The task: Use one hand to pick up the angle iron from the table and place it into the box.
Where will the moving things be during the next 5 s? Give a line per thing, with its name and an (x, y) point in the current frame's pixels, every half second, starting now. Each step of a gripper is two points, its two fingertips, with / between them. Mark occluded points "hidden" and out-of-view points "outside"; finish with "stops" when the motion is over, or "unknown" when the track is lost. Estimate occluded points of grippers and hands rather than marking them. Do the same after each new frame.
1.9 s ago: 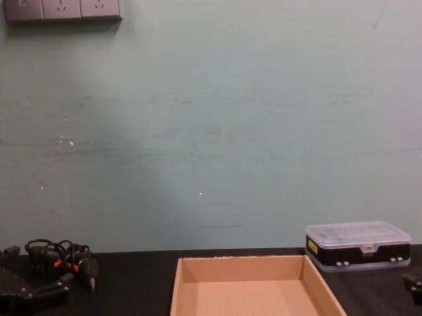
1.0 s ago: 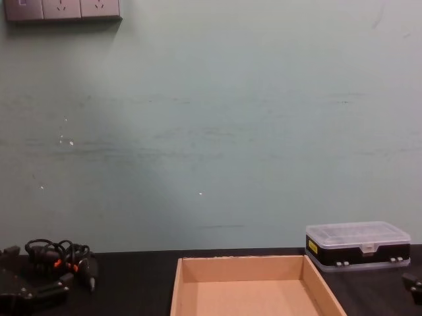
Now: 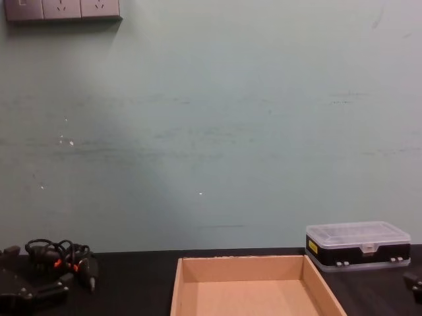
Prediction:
robot's right gripper: (411, 281)/outside (421, 267)/outside outside outside outside outside outside outside outside outside (398, 314)/(415, 296)

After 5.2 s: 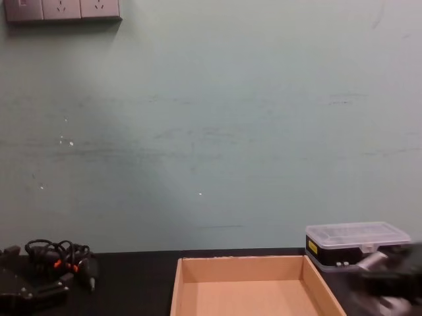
grey metal angle iron: (380, 285) (305, 267) (290, 282) (295, 296) (295, 305) stops
robot's right gripper: (350, 277)/(369, 262) (280, 260)/(298, 248) (267, 276)/(284, 265) (273, 291)/(289, 279) (272, 292)/(297, 274) (270, 279)/(307, 254) (298, 254)/(334, 227) (327, 267)/(354, 230) outside/(371, 295) outside outside

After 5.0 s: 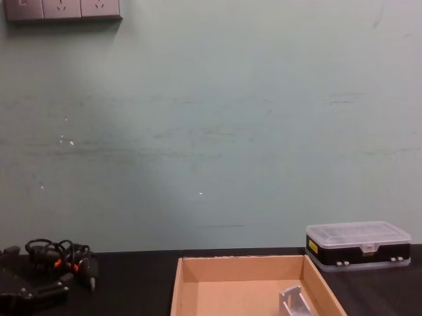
grey metal angle iron: hidden hidden hidden hidden hidden hidden (276, 277) (253, 268) (238, 291) (235, 304) (237, 311)
robot's right gripper: outside outside outside outside outside outside (288, 297)/(296, 275) (248, 270)/(261, 253) (234, 294)/(247, 278) (230, 307)/(243, 291) (229, 315)/(250, 289)

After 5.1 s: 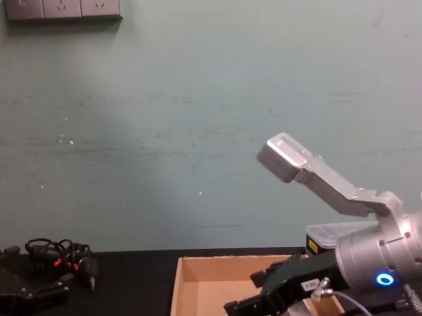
robot's right gripper: (230, 311)/(254, 282) (244, 285)/(276, 249) outside/(294, 302) outside outside outside outside outside outside outside (288, 257)/(292, 253)

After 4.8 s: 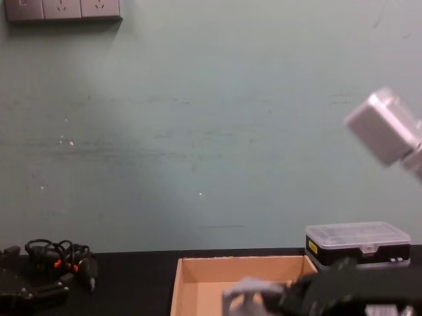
grey metal angle iron: (253, 303) (288, 234) (278, 238) (260, 250) (256, 265) (251, 279) (249, 292) (254, 295) stops
robot's right gripper: (267, 302)/(270, 298) (304, 231)/(307, 228) (291, 236)/(294, 233) (271, 247)/(274, 245) (264, 264)/(268, 262) (262, 276)/(265, 273) (256, 285)/(263, 278) (254, 277)/(275, 257) (259, 246)/(293, 217) (306, 236)/(343, 200) (354, 256)/(395, 216)

